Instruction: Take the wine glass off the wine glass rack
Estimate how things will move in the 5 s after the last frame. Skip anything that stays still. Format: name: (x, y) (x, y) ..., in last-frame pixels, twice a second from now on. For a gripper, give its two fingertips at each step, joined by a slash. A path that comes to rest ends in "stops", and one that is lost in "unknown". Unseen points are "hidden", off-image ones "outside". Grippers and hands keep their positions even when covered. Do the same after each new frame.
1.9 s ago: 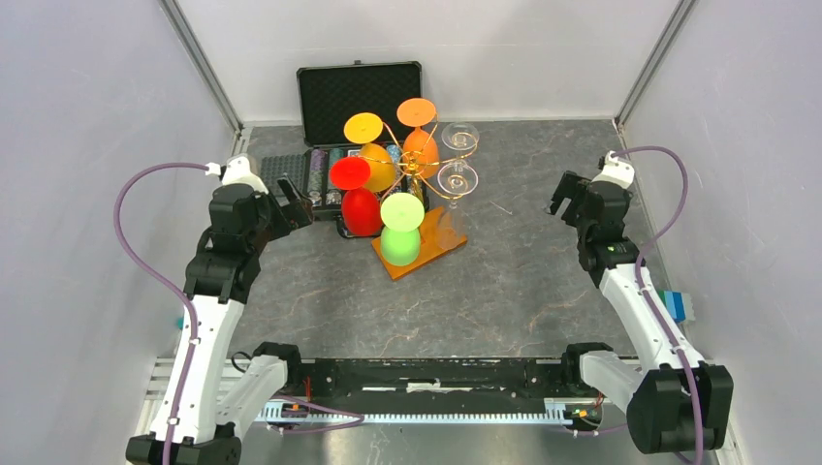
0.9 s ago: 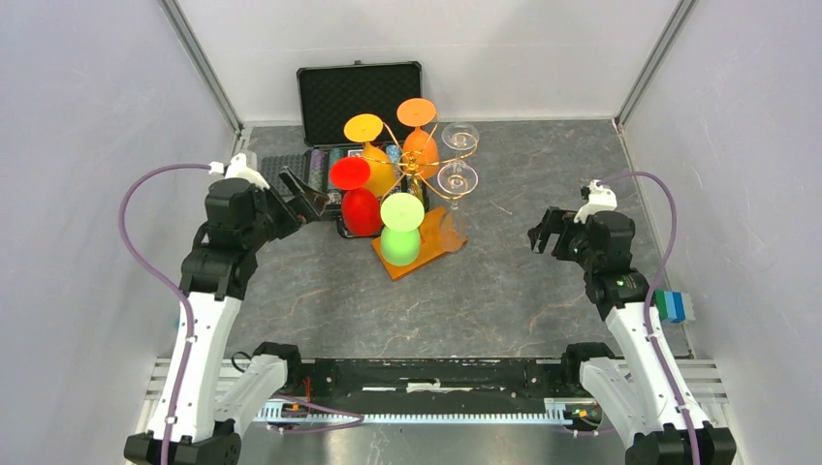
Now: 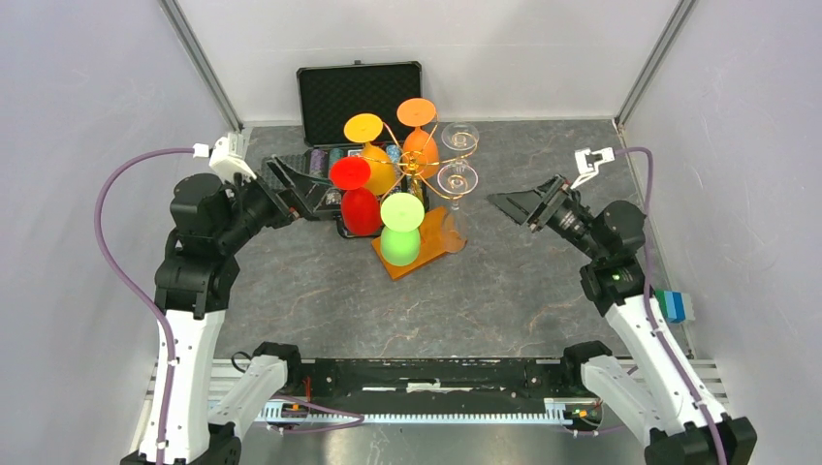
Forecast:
clear champagne flute: (453, 212) (453, 212) (453, 207) (450, 208) (444, 208) (440, 198) (450, 190) (473, 198) (486, 215) (491, 224) (490, 225)
robot's left gripper: (301, 193)/(329, 181) (300, 193)/(330, 184) (295, 195)/(326, 187) (287, 194)/(320, 185) (286, 195)/(319, 186) (289, 198)/(322, 190) (319, 198)/(345, 200) (338, 189)/(353, 194) (416, 211)/(431, 230) (488, 215)/(499, 256) (506, 210)/(511, 228)
robot's right gripper: (488, 195)/(497, 195) (466, 171)/(470, 177) (472, 166)/(472, 166) (468, 174)/(468, 174) (452, 181)/(452, 181) (448, 163)/(448, 163) (469, 152)/(469, 152) (496, 160)/(496, 160) (516, 184)/(516, 184) (522, 191)/(522, 191) (520, 192)/(520, 192)

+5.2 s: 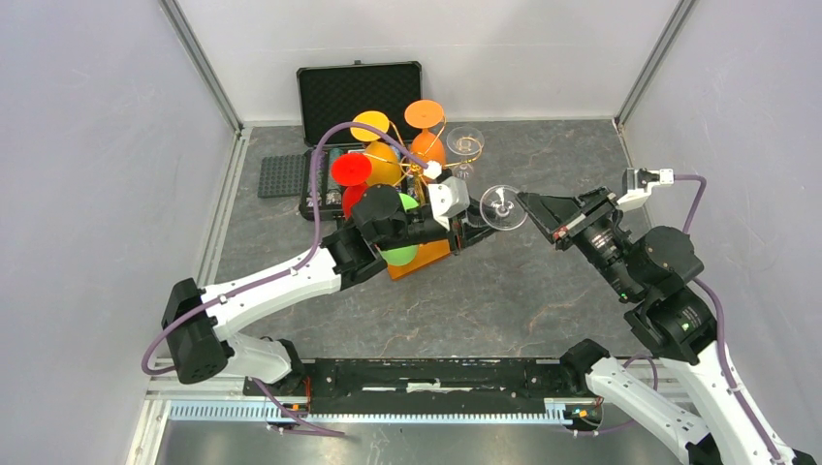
clear champagne flute: (489, 225) (492, 217) (486, 182) (467, 152) (465, 150) (465, 153) (469, 145) (507, 110) (601, 113) (564, 153) (529, 191)
robot's left gripper: (509, 218)/(511, 224) (512, 210)/(512, 211) (496, 155)/(497, 155) (459, 119)/(459, 119) (450, 118)/(450, 118) (453, 124)/(453, 124) (449, 134)/(454, 132) (421, 150)/(439, 153) (351, 175)/(384, 180) (303, 199)/(340, 203) (301, 201)/(340, 207)
robot's right gripper: (518, 192)/(518, 192) (516, 179)/(522, 194) (545, 202)/(561, 203) (500, 216)/(506, 207) (491, 210)/(490, 205) (491, 203)/(491, 198) (494, 192)/(494, 192) (526, 153)/(526, 153) (593, 150)/(593, 150) (553, 192)/(553, 192) (537, 210)/(537, 210)

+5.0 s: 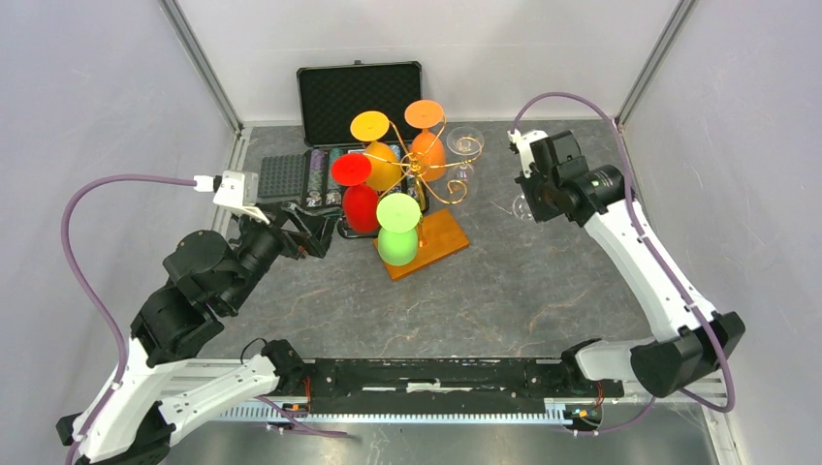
clear champagne flute: (530, 190) (519, 199) (521, 188) (528, 200) (516, 216) (516, 216) (513, 215) stops
robot's left gripper: (301, 201)/(340, 207) (305, 200)/(346, 207) (303, 199)/(344, 206) (307, 195)/(349, 203) (306, 198)/(347, 208) (309, 200)/(350, 209) (309, 200)/(350, 210) (308, 200)/(350, 210) (322, 201)/(362, 214) (348, 200)/(384, 214) (342, 197)/(378, 210)
robot's right gripper: (538, 209)/(538, 209) (522, 212)/(522, 212) (522, 197)/(522, 197) (534, 211)/(534, 211) (523, 228)/(523, 228) (518, 222)/(521, 220) (515, 215)/(528, 209) (511, 181)/(529, 174) (506, 192)/(538, 184) (496, 161)/(515, 167) (482, 134)/(492, 144)

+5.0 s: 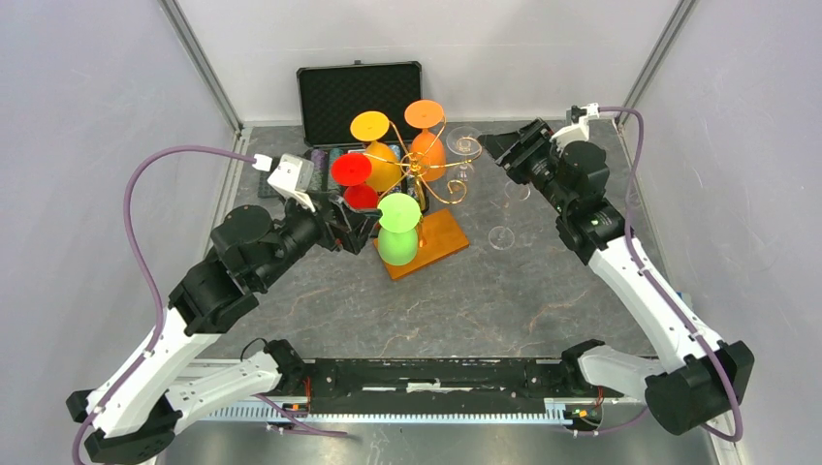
clear wine glass: (462, 167) (462, 167) (461, 166) (464, 166) (468, 166) (471, 169) (454, 164) (463, 153) (488, 160) (496, 195) (492, 210)
robot's left gripper: (342, 196)/(379, 209) (339, 197)/(376, 209) (339, 198)/(376, 211) (338, 199)/(375, 212) (337, 200)/(374, 213) (338, 199)/(375, 212) (335, 199)/(372, 211) (339, 197)/(376, 212) (370, 184)/(400, 211) (449, 175)/(461, 218) (491, 193)/(491, 233)
robot's right gripper: (482, 136)/(494, 147) (476, 129)/(479, 133) (470, 127)/(473, 131) (468, 132)/(469, 133) (479, 131)/(479, 131) (479, 138)/(479, 138) (455, 132)/(455, 132) (471, 105)/(471, 105) (517, 112)/(517, 112) (518, 173)/(518, 173) (511, 186)/(511, 186)

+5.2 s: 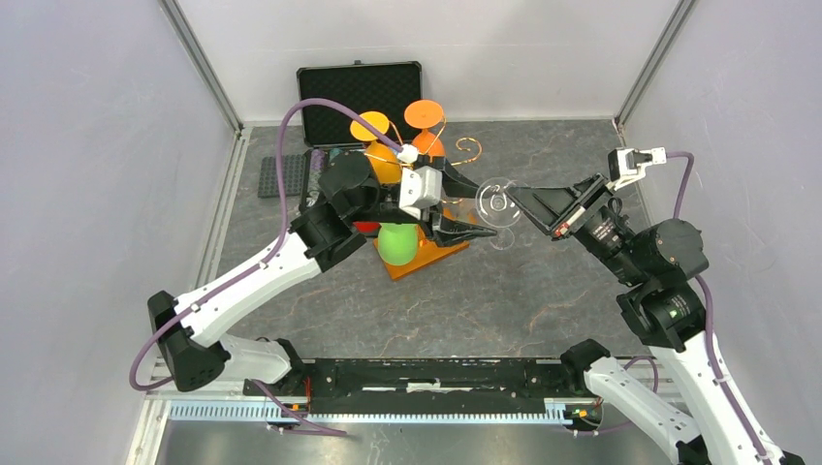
clear wine glass: (491, 213) (491, 211) (491, 198) (473, 150) (470, 143) (470, 144) (471, 146) (477, 142) (501, 121) (592, 122) hidden
robot's left gripper: (498, 197)/(497, 230) (508, 210)/(508, 212) (506, 190)/(506, 190) (483, 120)/(483, 120) (476, 108)/(476, 108) (476, 110)/(476, 110) (475, 117)/(475, 117) (471, 120)/(477, 125) (457, 126)/(472, 139) (418, 146)/(450, 161) (351, 192)/(388, 206)
robot's right gripper: (508, 185)/(508, 185) (507, 183)/(507, 183) (541, 191)/(547, 190) (509, 199)/(516, 192) (506, 198)/(502, 187) (506, 190)/(502, 181) (496, 182)/(494, 177) (503, 174)/(503, 174) (516, 144)/(516, 144) (586, 146)/(586, 146) (572, 204)/(572, 204)

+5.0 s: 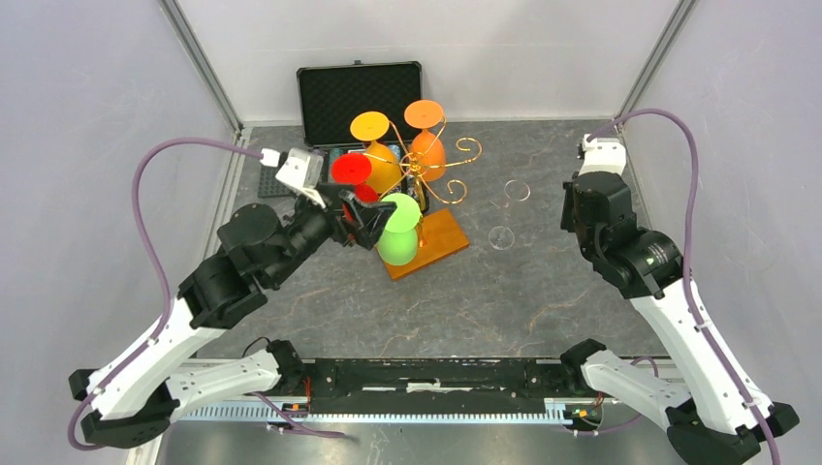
clear wine glass: hidden (549, 224) (552, 215) (552, 210) stops
green wine glass: (398, 230) (398, 230) (398, 230) (398, 230) (398, 230) (398, 230) (397, 229) (396, 228) (391, 223) (382, 215) (383, 208)
red wine glass: (357, 194) (357, 194) (357, 194) (357, 194) (357, 194) (357, 194) (356, 192) (355, 190) (354, 186) (353, 178) (353, 176)
robot's left gripper: (356, 187)/(393, 202) (327, 207)/(364, 222) (330, 209)/(368, 226) (330, 209)/(368, 226) (329, 212)/(367, 228) (358, 218)/(394, 227) (377, 216)/(403, 217) (375, 217)/(390, 216) (378, 210)/(379, 209) (382, 203)/(382, 203) (380, 186)/(380, 186)
robot's right gripper: (575, 200)/(575, 200) (545, 242)/(545, 242) (547, 226)/(547, 226) (546, 208)/(554, 206) (545, 182)/(566, 179) (537, 172)/(560, 172) (521, 187)/(542, 187) stops

